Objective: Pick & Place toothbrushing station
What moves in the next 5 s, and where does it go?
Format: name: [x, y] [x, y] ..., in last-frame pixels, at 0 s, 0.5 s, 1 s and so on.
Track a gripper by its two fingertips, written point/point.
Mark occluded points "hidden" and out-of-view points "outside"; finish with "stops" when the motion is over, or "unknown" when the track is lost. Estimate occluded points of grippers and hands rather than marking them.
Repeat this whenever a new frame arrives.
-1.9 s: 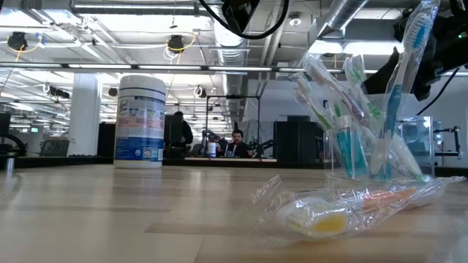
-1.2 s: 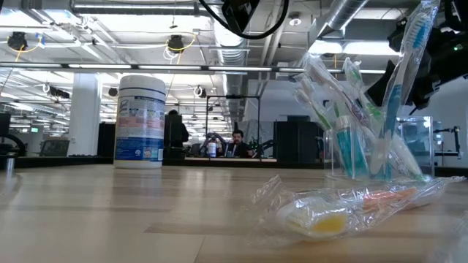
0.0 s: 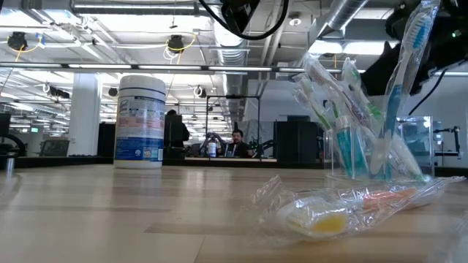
wrapped orange toothbrush with yellow bristles: [358, 207] [358, 207] [358, 207] [358, 207] [358, 207] [358, 207] [358, 207] [360, 206] [367, 205] [369, 205] [374, 202]
robot's left gripper: outside outside outside outside [231, 52]/[223, 25] [239, 159]/[226, 140] [204, 215]/[179, 218] [230, 241]/[218, 261] [246, 217]/[248, 226] [265, 200]/[272, 200] [310, 233]/[328, 246]
robot's right gripper: [350, 88]/[354, 95] [350, 73]/[353, 77] [370, 32]/[366, 42] [416, 13]/[405, 27] [414, 20]/[404, 33] [412, 22]/[402, 34] [412, 21]/[402, 34] [407, 14]/[399, 28] [403, 7]/[395, 22] stops

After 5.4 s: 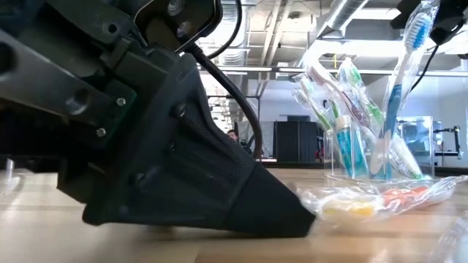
wrapped orange toothbrush with yellow bristles: [379, 200] [350, 91] [325, 53] [336, 28] [342, 26] [340, 26] [337, 26] [331, 28] [332, 28] stops
robot's left gripper: [307, 223]/[307, 223] outside outside outside outside outside outside outside outside outside outside
robot's right gripper: [402, 7]/[395, 22] [403, 7]/[395, 22] [403, 6]/[395, 22] outside outside outside outside outside outside outside outside

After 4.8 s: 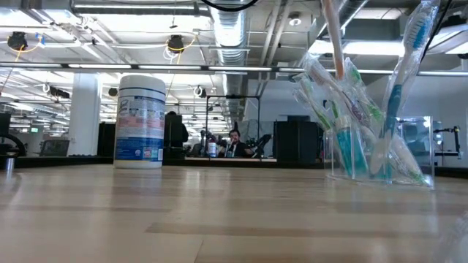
wrapped orange toothbrush with yellow bristles: [333, 28] [352, 26] [377, 25] [392, 34] [394, 41] [394, 42] [393, 54] [391, 69] [388, 88] [388, 97] [388, 107]
robot's right gripper: outside outside outside outside [376, 11]/[376, 11] [378, 11]/[378, 11] [379, 22]/[379, 22] [374, 36]/[374, 36] [373, 57]/[373, 57] [373, 74]/[373, 75] [372, 72]/[374, 75]

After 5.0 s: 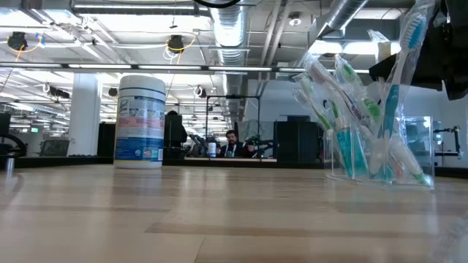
robot's right gripper: [372, 72]/[374, 75] [372, 66]/[375, 75] [364, 71]/[369, 82] [359, 70]/[365, 81] [356, 75]/[362, 82] [362, 68]/[367, 76] [385, 42]/[384, 56] outside/[425, 31] outside outside outside

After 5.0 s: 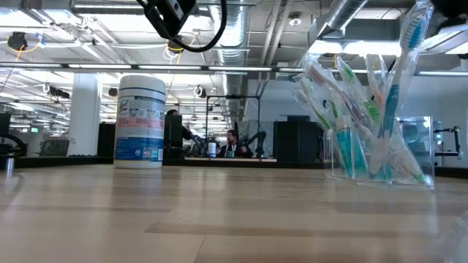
wrapped orange and white toothbrush: [457, 243] [457, 243] [457, 243] [457, 243] [457, 243] hidden [428, 219] [430, 97] hidden hidden hidden
robot's right gripper: outside outside outside outside outside/[467, 160] outside outside [421, 96]/[416, 97] outside outside outside

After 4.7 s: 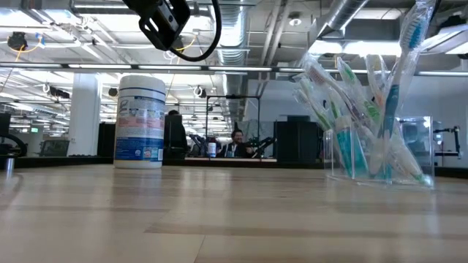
wrapped orange and white toothbrush: hidden [459, 9] [453, 19] [452, 17] hidden hidden hidden hidden hidden hidden [409, 11]

